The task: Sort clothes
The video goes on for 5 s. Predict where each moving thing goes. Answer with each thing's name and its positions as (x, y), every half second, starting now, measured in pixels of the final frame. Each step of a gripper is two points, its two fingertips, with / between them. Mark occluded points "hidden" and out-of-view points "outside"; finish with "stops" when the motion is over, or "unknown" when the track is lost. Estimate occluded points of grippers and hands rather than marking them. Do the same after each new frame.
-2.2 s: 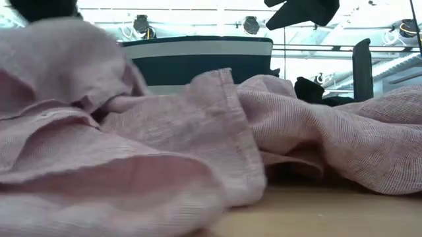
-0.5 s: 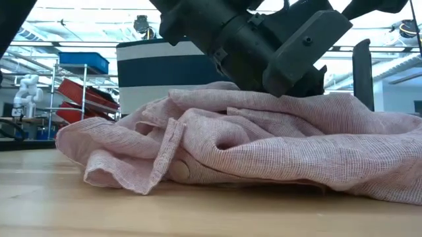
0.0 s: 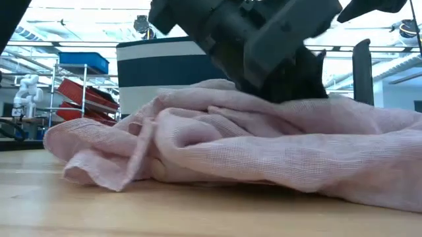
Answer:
pink shirt: (254, 144) (260, 135) (260, 135) (260, 136) (255, 138) (234, 144) (238, 140) (249, 109) (234, 44) (224, 15) (217, 12)
robot's left gripper: (330, 145)/(340, 147) (294, 41)/(307, 30) outside (185, 12)/(189, 11) (172, 1)/(175, 3) outside outside (113, 8)/(121, 7) (116, 15)/(118, 6) outside (203, 43)/(202, 29)
robot's right gripper: outside/(341, 21) outside/(339, 20) (311, 11)/(313, 36) (276, 78)/(279, 95) (281, 127)/(283, 135) (278, 201)/(282, 194) (282, 188)/(282, 187) (259, 59)/(259, 61) outside outside outside

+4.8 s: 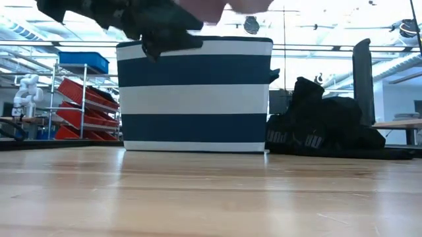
pink shirt: (221, 3) (209, 32) (214, 47) (226, 46) (208, 46) hidden hidden hidden hidden hidden hidden
robot's left gripper: (203, 41)/(202, 26) (204, 42)/(201, 29) (204, 59)/(204, 51) (206, 61)/(206, 54) (206, 62)/(206, 54) (206, 61)/(206, 54) (206, 62)/(206, 54) (207, 62)/(207, 55) (207, 62)/(207, 54) (206, 61)/(206, 51) (209, 53)/(210, 39)
robot's right gripper: outside (206, 16)/(207, 17) (230, 69)/(230, 69) (242, 52)/(242, 52) (219, 45)/(219, 45) (215, 114)/(216, 114) (213, 101)/(214, 101) (223, 44)/(226, 46) (274, 28)/(278, 36) (300, 82)/(307, 84) (304, 99)/(305, 99)

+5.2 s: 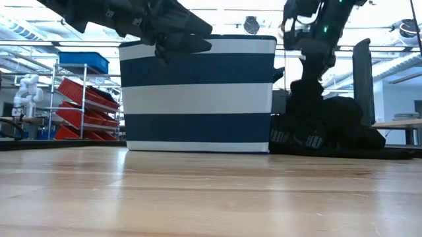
black Puma underwear: (310, 122) (301, 87) (313, 82) (345, 132) (351, 139) (351, 138) (351, 138) (351, 139) (342, 136) (298, 116) (255, 97)
robot's left gripper: (210, 47)/(211, 33) (210, 48)/(211, 33) (208, 54)/(208, 41) (206, 56)/(207, 43) (207, 55)/(207, 42) (193, 62)/(192, 51) (165, 60)/(167, 53) (165, 60)/(167, 53) (165, 60)/(167, 53) (165, 60)/(167, 52) (172, 44)/(170, 32)
robot's right gripper: (302, 93)/(303, 93) (286, 13)/(286, 13) outside (359, 125)/(360, 126) (336, 69)/(334, 81) (306, 17)/(290, 35) (299, 93)/(272, 96) (301, 131)/(273, 128) (291, 131)/(280, 130) (264, 91)/(264, 91) outside

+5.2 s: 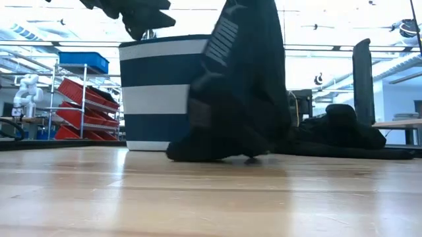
black Puma underwear: (237, 89) (262, 81) (270, 78) (271, 78) (279, 78) (278, 78) (251, 82) (218, 86) (186, 91) (180, 98) (181, 105)
robot's left gripper: (175, 25)/(171, 10) (181, 41)/(178, 22) (205, 102)/(212, 86) (218, 121)/(229, 88) (230, 118)/(242, 88) (250, 108)/(263, 81) (258, 102)/(259, 100) outside outside outside (191, 7)/(191, 4)
robot's right gripper: outside outside outside outside outside outside outside outside (272, 13)/(272, 13) outside outside

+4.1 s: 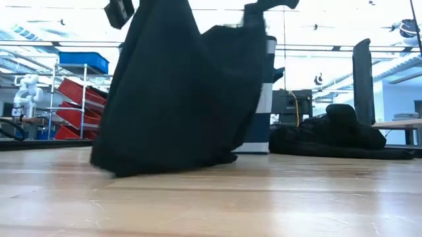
black Puma underwear: (179, 92) (180, 99) (181, 106) (181, 108) (180, 107) (180, 109) (188, 103) (190, 97) (191, 100) (212, 125) (214, 144)
robot's left gripper: outside outside (191, 5)/(191, 2) (189, 5)/(188, 2) (191, 2)/outside (195, 4)/(195, 2) (185, 23)/(182, 7) (151, 26)/(152, 15) stops
robot's right gripper: (257, 13)/(257, 13) outside outside outside outside/(192, 14) (185, 3)/(188, 16) (198, 21)/(198, 21) outside (175, 10)/(175, 10) (219, 64)/(219, 64) (234, 123)/(236, 125)

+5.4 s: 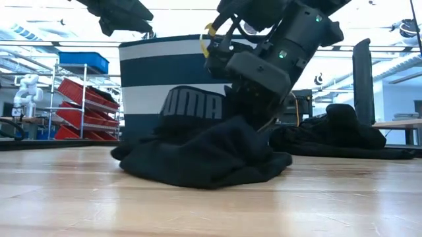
black Puma underwear: (203, 146) (211, 144) (221, 133) (216, 71) (211, 10) (214, 23) (194, 46) hidden hidden hidden hidden
robot's left gripper: (151, 28)/(152, 18) (151, 28)/(152, 18) (151, 28)/(152, 18) (149, 32)/(150, 23) (143, 57)/(144, 47) (158, 65)/(160, 53) (165, 79)/(167, 69) stops
robot's right gripper: (218, 163)/(224, 162) (240, 182)/(241, 179) (235, 114)/(235, 114) outside outside outside (191, 34)/(192, 34) (191, 91)/(192, 91) (195, 92)/(197, 93) (193, 58)/(198, 63) (220, 24)/(225, 32)

